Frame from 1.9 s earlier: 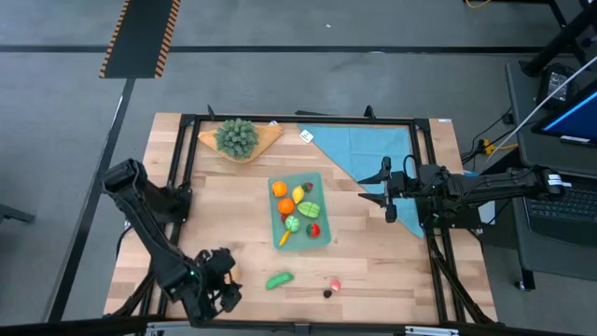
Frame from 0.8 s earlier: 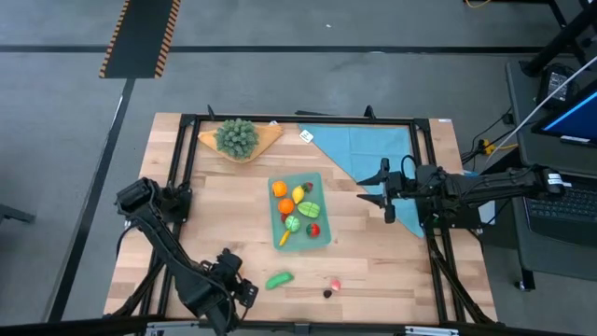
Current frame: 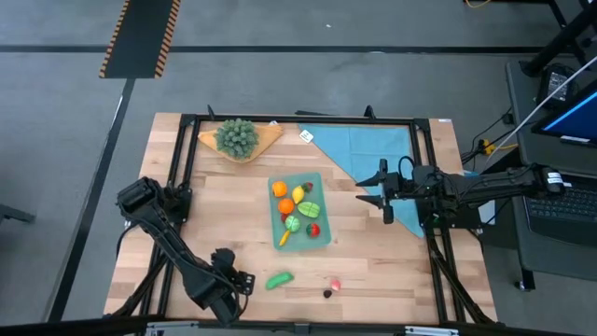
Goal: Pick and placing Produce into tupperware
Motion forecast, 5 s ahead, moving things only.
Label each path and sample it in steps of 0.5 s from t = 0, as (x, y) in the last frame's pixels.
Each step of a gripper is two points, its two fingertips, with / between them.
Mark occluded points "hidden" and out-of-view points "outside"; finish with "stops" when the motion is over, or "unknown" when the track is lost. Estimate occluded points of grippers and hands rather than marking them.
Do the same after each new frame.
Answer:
tan walnut: hidden hidden hidden hidden hidden (245, 257) (250, 247) (262, 248) (280, 251) (279, 229) (280, 209)
robot's left gripper: (224, 274)/(241, 277) (226, 270)/(243, 272) (227, 271)/(244, 273) (229, 270)/(243, 272) (231, 270)/(242, 273) (239, 267)/(248, 275) (251, 237)/(257, 248) (263, 243)/(268, 255) (291, 247)/(292, 261) (280, 222)/(281, 236) (286, 204)/(284, 216)
robot's right gripper: (356, 196)/(355, 186) (356, 196)/(355, 186) (356, 196)/(355, 186) (356, 196)/(355, 186) (356, 198)/(356, 187) (356, 198)/(356, 187) (357, 200)/(356, 190) (357, 203)/(356, 193) stops

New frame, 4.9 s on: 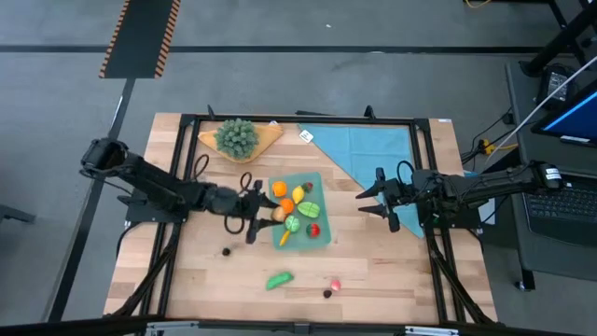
tan walnut: (279, 214) (284, 196) (285, 188) (286, 186) (291, 185) stops
robot's left gripper: (284, 210)/(283, 222) (289, 189)/(288, 201) (290, 185)/(290, 196) (289, 183)/(289, 194) (295, 183)/(296, 193) (293, 179)/(295, 189) (293, 178)/(295, 191) (298, 175)/(298, 191) (282, 198)/(282, 214) (275, 211)/(275, 228) (271, 221)/(270, 238)
robot's right gripper: (358, 209)/(356, 199) (358, 207)/(356, 197) (358, 207)/(356, 197) (358, 208)/(356, 198) (358, 209)/(356, 198) (357, 209)/(356, 199) (357, 208)/(356, 198) (357, 209)/(356, 199) (355, 209)/(354, 199) (359, 229)/(356, 222) (350, 250)/(347, 242)

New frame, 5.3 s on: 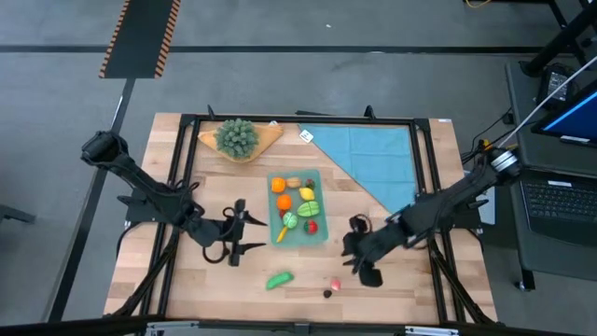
robot's right gripper: (345, 265)/(343, 257) (338, 288)/(337, 280) (340, 290)/(339, 282) (339, 291)/(337, 280) (338, 294)/(335, 279) (337, 294)/(335, 278) (336, 293)/(334, 278) (335, 290)/(333, 279) (334, 289)/(333, 279) (332, 285)/(330, 276) (335, 278)/(334, 269)

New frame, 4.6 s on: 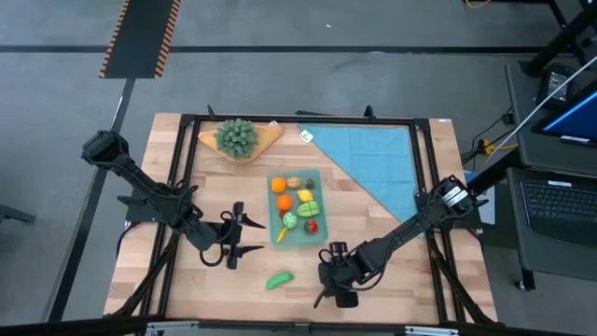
small pink peach: hidden hidden hidden (326, 228) (324, 219) (320, 206) (314, 206) (306, 210) (302, 211) hidden hidden
robot's left gripper: (266, 229)/(264, 246) (266, 229)/(264, 246) (266, 229)/(264, 246) (266, 227)/(265, 245) (271, 217)/(270, 234) (272, 205)/(270, 221) (264, 201)/(261, 217) stops
robot's right gripper: (332, 284)/(331, 275) (334, 275)/(333, 266) (327, 258)/(325, 248) (327, 241)/(326, 231) (321, 224)/(321, 215) (318, 212)/(318, 203) (314, 212)/(313, 204) (304, 218)/(303, 211) (304, 217)/(303, 209) (299, 230)/(297, 223) (298, 237)/(296, 230)

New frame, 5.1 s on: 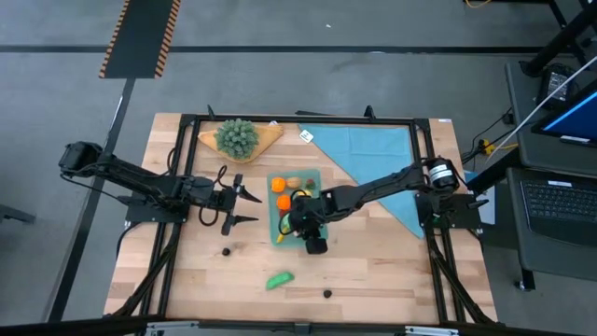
robot's left gripper: (262, 203)/(259, 219) (262, 204)/(259, 219) (262, 203)/(258, 218) (257, 198)/(253, 213) (254, 210)/(248, 225) (250, 212)/(245, 227) (239, 226)/(237, 242) (226, 248)/(227, 263) (224, 249)/(226, 264) (226, 246)/(228, 261) (224, 243)/(226, 258)
robot's right gripper: (299, 238)/(297, 230) (298, 239)/(296, 229) (299, 237)/(297, 227) (306, 230)/(303, 219) (315, 218)/(313, 206) stops

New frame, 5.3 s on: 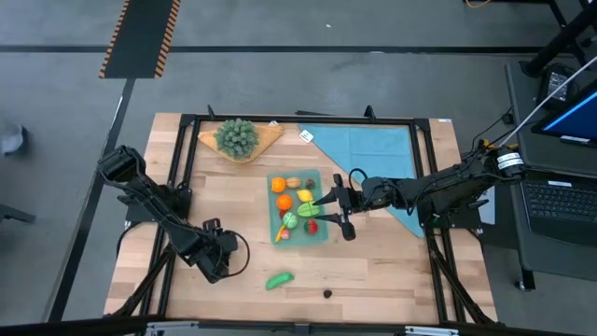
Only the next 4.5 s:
small dark berry: hidden hidden hidden hidden hidden (239, 219) (243, 219) (251, 215) (258, 208) (265, 201)
robot's left gripper: (227, 242)/(229, 257) (227, 242)/(229, 257) (227, 246)/(228, 257) (226, 249)/(227, 256) (226, 248)/(227, 254) (241, 225)/(242, 232) (247, 214)/(247, 221) (254, 213)/(253, 219) (257, 204)/(256, 210) (269, 199)/(268, 205)
robot's right gripper: (315, 217)/(313, 206) (315, 217)/(313, 206) (315, 217)/(313, 205) (315, 217)/(313, 205) (315, 217)/(313, 205) (327, 216)/(325, 204) (345, 214)/(343, 202) stops

